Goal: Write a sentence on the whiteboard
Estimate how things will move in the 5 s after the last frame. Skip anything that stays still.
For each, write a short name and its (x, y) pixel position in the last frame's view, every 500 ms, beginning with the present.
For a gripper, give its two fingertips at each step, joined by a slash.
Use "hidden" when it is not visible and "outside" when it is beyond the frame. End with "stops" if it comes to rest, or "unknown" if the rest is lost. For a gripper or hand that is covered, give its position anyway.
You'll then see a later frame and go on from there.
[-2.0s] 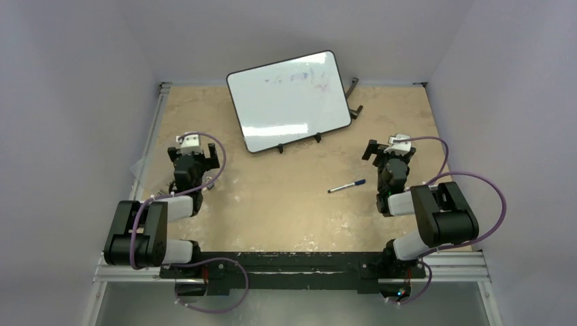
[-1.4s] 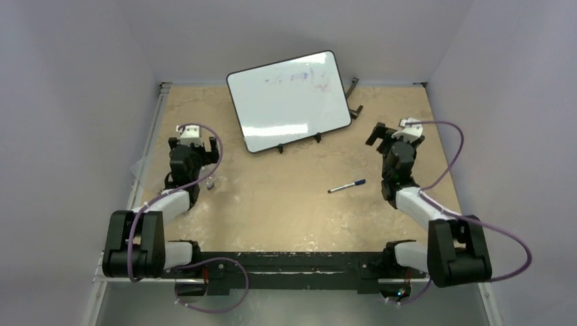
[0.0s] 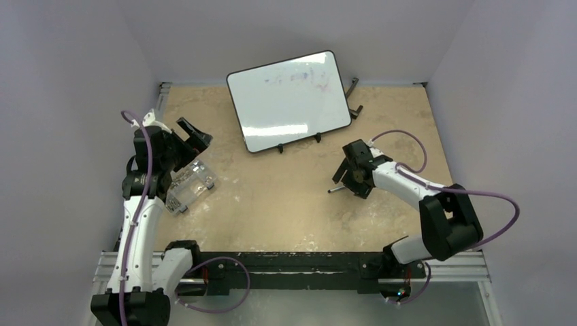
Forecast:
white marker pen: (345, 186) (342, 185) (326, 179) (308, 171) (294, 174) (287, 180) (285, 177) (286, 175) (288, 157) (290, 133) (292, 115)
blue marker cap: hidden hidden hidden (292, 150) (285, 157) (277, 167) (273, 166) (273, 164) (274, 150) hidden hidden
robot's left gripper: (190, 153)/(210, 137) (194, 155)/(215, 141) (217, 142)/(234, 137) (240, 143)/(248, 143) (265, 150)/(269, 153) (277, 157)/(282, 158) (279, 165)/(280, 165) (279, 163)/(280, 164) (278, 144)/(279, 144) (282, 116)/(283, 116) (282, 96)/(281, 96)
robot's right gripper: (337, 182)/(354, 193) (344, 182)/(344, 183) (322, 164)/(323, 164) (307, 163)/(308, 163) (294, 172)/(295, 172) (284, 179)/(284, 178) (282, 177)/(282, 176) (278, 178)/(285, 166) (286, 168)/(302, 153) (293, 153)/(307, 138) (289, 141)/(302, 126)

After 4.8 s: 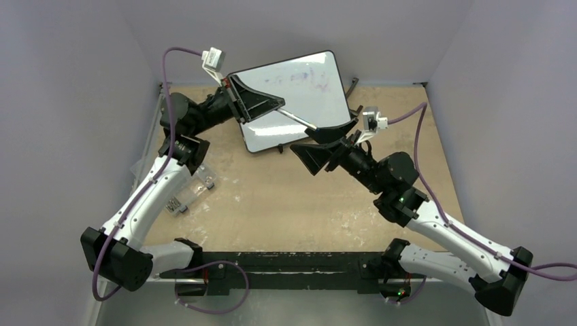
white marker pen: (293, 117) (291, 110) (293, 111) (293, 110) (293, 110) (293, 109) (295, 114) (297, 117) (296, 119) (294, 123) (291, 139)
robot's left gripper: (283, 99)/(283, 99) (278, 92)/(277, 93) (278, 95)/(278, 95) (280, 101)/(279, 101) (279, 100)/(279, 100) (279, 99)/(278, 100) (282, 109)/(279, 113) (277, 112)/(277, 117) (279, 112)/(279, 113) (277, 112)/(277, 113) (273, 131)/(273, 132)
robot's right gripper: (292, 144)/(305, 129) (288, 130)/(296, 118) (282, 123)/(288, 112) (280, 114)/(285, 105) (279, 112)/(282, 105) (280, 108)/(280, 106) (284, 109)/(285, 108) (291, 112)/(292, 111) (286, 115)/(287, 114) (287, 119)/(287, 118) (284, 135)/(284, 133)

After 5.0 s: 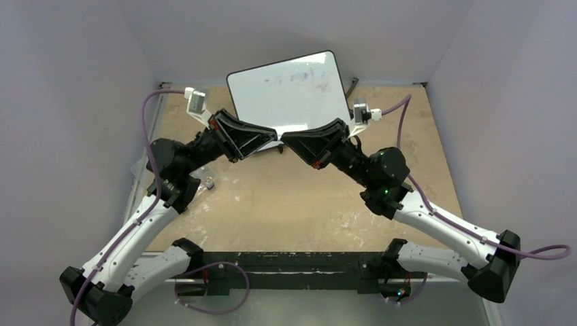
white marker pen: (291, 139) (294, 146) (313, 140) (329, 142) (341, 144) (341, 144) (340, 144) (340, 144) (341, 144) (344, 146) (345, 147)
robot's left gripper: (274, 129)/(274, 130) (272, 138)/(273, 139) (261, 133)/(262, 135) (256, 135)/(258, 136) (270, 169)/(271, 170) (289, 187)/(290, 187) (299, 197)/(300, 197) (296, 203)/(300, 203) (289, 201)/(298, 202) (283, 152)/(296, 157) (266, 85)/(279, 83)
robot's right gripper: (284, 133)/(285, 132) (287, 141)/(287, 140) (309, 131)/(310, 131) (322, 135)/(323, 135) (331, 139)/(333, 138) (331, 139)/(333, 139) (330, 139)/(332, 139) (331, 139)/(333, 139) (332, 139)/(333, 139) (335, 140)/(337, 140) (337, 143)/(339, 143)

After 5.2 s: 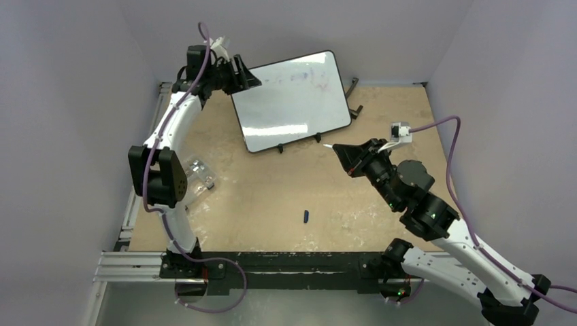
white marker pen: (345, 149) (340, 152) (339, 152) (339, 153) (338, 153) (340, 154) (343, 155) (351, 162) (359, 167) (361, 170) (365, 174)
black-framed whiteboard: (289, 101) (289, 101) (289, 101) (289, 101) (289, 101) (290, 101) (291, 102) (298, 114) (311, 140) (314, 148) (314, 149)
robot's left gripper: (250, 86)/(260, 83) (228, 93)/(234, 89) (228, 101)/(232, 97) (231, 102)/(234, 98) (236, 93)/(237, 90) (241, 87)/(241, 87) (242, 90)/(242, 90) (247, 105)/(247, 105) (260, 128)/(260, 127) (259, 145)/(260, 144) (238, 132)/(242, 130)
robot's right gripper: (336, 144)/(337, 144) (331, 147)/(332, 147) (331, 148)/(333, 147) (328, 148)/(330, 148) (328, 148)/(330, 148) (328, 149)/(330, 148) (334, 149)/(336, 149) (341, 156)/(343, 156) (351, 161)/(352, 161) (351, 165)/(353, 165) (356, 169)/(357, 168)

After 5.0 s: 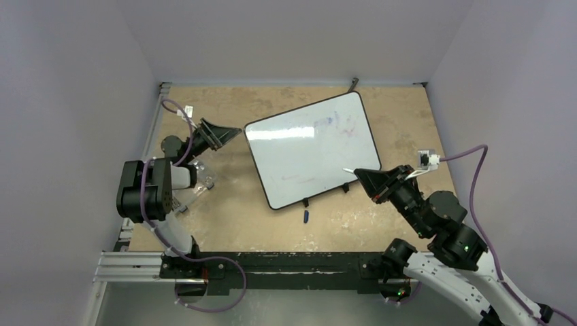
white marker pen: (365, 174) (367, 174) (358, 173) (350, 171) (345, 169) (336, 167) (316, 164) (292, 159) (281, 145) stops
robot's left gripper: (236, 132)/(240, 129) (215, 91)/(223, 86) (240, 97)/(251, 95) (258, 113)/(269, 111) (269, 121)/(275, 119) (274, 125)/(275, 124) stops
robot's right gripper: (356, 168)/(357, 168) (359, 168)/(360, 168) (347, 168)/(349, 167) (338, 166)/(340, 166) (334, 164)/(336, 164) (327, 163)/(329, 163) (306, 159)/(308, 158) (280, 158)/(282, 157) (270, 142)/(271, 141) (270, 137)/(271, 136) (271, 137)/(273, 137)

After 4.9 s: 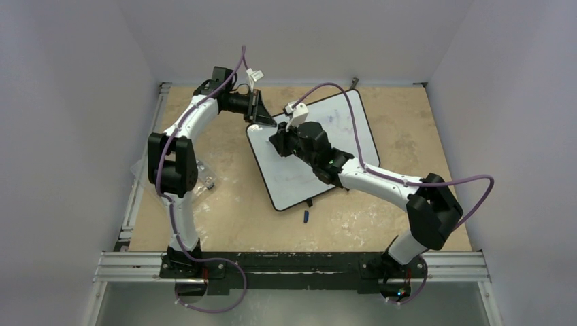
white marker pen: (279, 140) (280, 143) (282, 150) (282, 157) (280, 154) (277, 151) (276, 146) (278, 140) (280, 133) (281, 135) (288, 134)
robot's right gripper: (271, 137)/(273, 137) (272, 140)/(274, 139) (275, 146)/(277, 146) (275, 153)/(276, 152) (269, 152)/(271, 152) (267, 149)/(268, 148) (264, 141)/(266, 140) (271, 129)/(273, 128) (272, 129)/(274, 129) (272, 132)/(274, 131) (279, 131)/(281, 130)

